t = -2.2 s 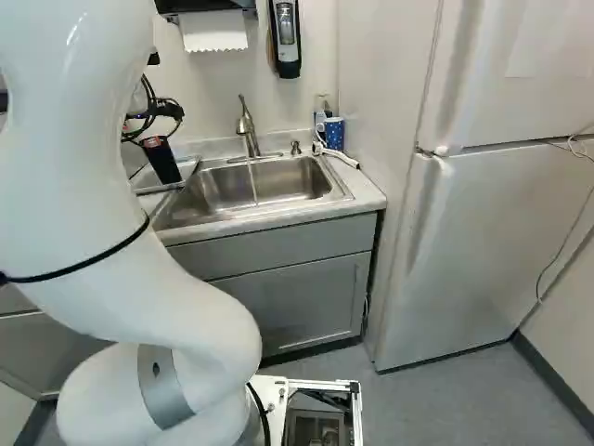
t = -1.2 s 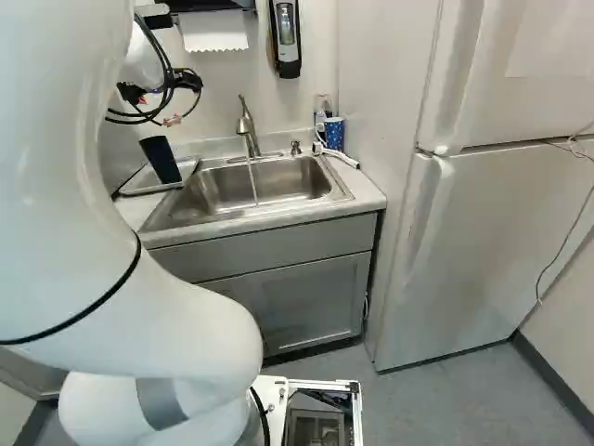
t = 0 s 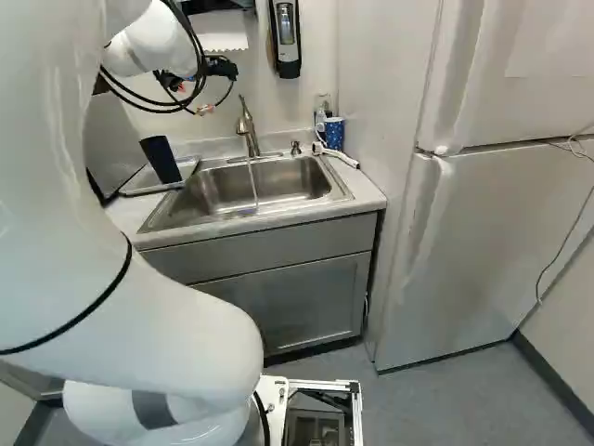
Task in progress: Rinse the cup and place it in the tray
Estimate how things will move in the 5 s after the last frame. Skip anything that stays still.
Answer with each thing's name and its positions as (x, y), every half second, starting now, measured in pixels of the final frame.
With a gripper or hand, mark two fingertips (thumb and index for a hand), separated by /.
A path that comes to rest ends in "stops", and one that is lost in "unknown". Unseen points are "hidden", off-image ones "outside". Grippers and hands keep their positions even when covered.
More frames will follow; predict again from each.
black robot gripper: (182, 90)/(232, 81) (192, 85)/(240, 76) (198, 82)/(244, 74) (200, 84)/(245, 76) (201, 89)/(243, 82) (203, 93)/(242, 86) (204, 94)/(242, 88) (206, 95)/(241, 90) (204, 96)/(240, 90) (200, 95)/(239, 89) (196, 95)/(237, 87)

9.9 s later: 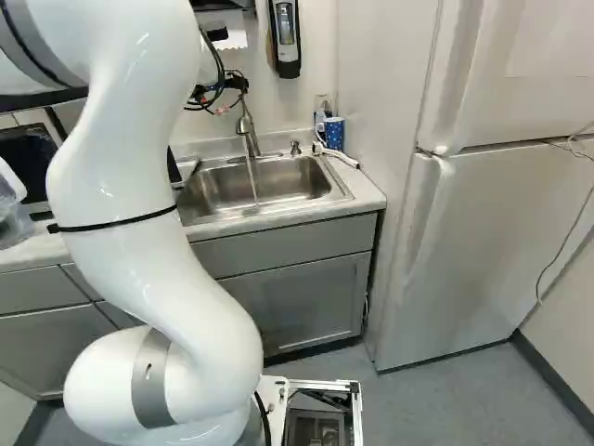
black robot gripper: (202, 100)/(244, 93) (203, 101)/(244, 94) (204, 99)/(242, 92) (204, 99)/(242, 92) (203, 100)/(241, 92) (201, 102)/(242, 95) (197, 105)/(242, 99) (197, 107)/(243, 100) (192, 104)/(239, 97) (187, 100)/(233, 93) (181, 97)/(227, 88)

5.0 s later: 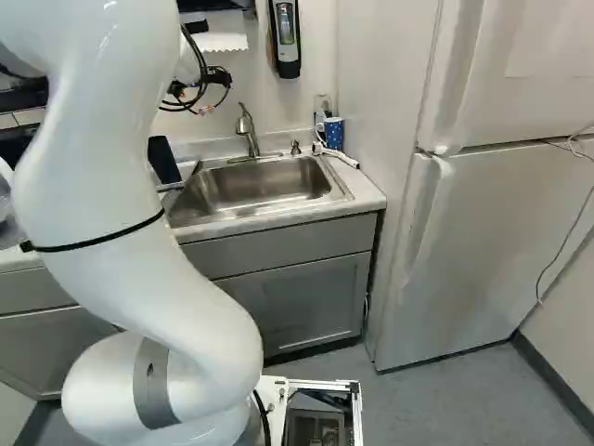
black robot gripper: (181, 97)/(227, 88) (174, 105)/(223, 97) (167, 115)/(221, 108) (169, 125)/(222, 120) (171, 135)/(223, 131) (178, 138)/(230, 135) (183, 138)/(235, 136) stops

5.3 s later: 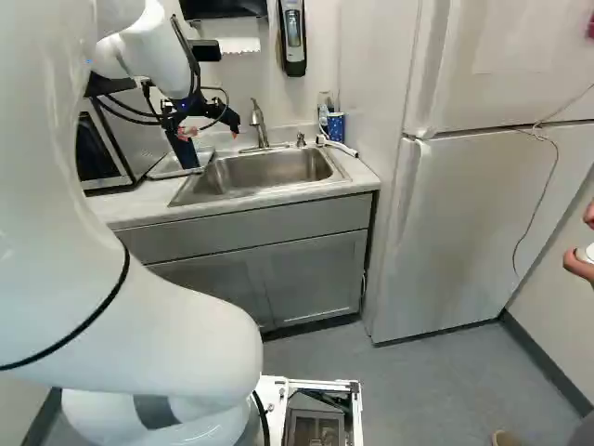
metal faucet handle: (256, 106) (260, 105) (265, 103) (268, 102) stops
white game controller: (590, 251) (582, 223) (570, 208) (560, 193) (554, 190) (576, 230) hidden hidden hidden hidden hidden
black robot gripper: (183, 138)/(235, 136) (183, 138)/(235, 136) (183, 138)/(235, 136) (183, 138)/(235, 136) (183, 138)/(235, 136) (183, 138)/(235, 137) (186, 141)/(237, 139) (192, 146)/(242, 144) (204, 156)/(252, 153) (219, 168)/(265, 167) (234, 183)/(277, 184)
human hand on the left: (592, 254)/(572, 250) (592, 226)/(551, 232) (588, 205)/(535, 219) (570, 191)/(520, 209) (562, 187)/(520, 206) (581, 229)/(555, 247) outside outside outside outside outside
human hand on the right: (592, 204)/(587, 220) (584, 189)/(568, 206) (569, 184)/(552, 195) (551, 176)/(539, 186) (543, 174)/(533, 183) (555, 213)/(545, 222) outside outside outside outside outside

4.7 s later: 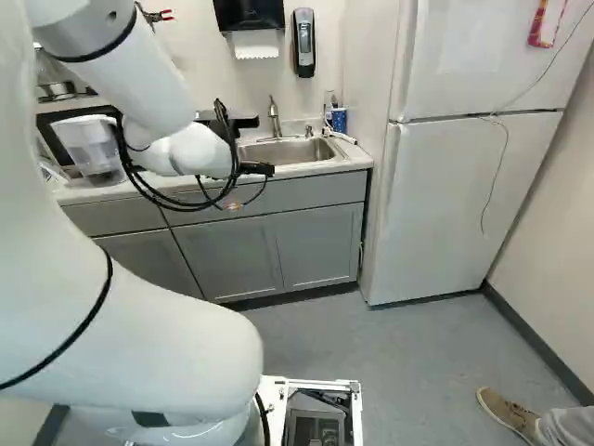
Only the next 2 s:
black robot gripper: (226, 174)/(270, 174) (240, 189)/(282, 190) (246, 197)/(286, 199) (252, 205)/(291, 207) (257, 213)/(295, 216)

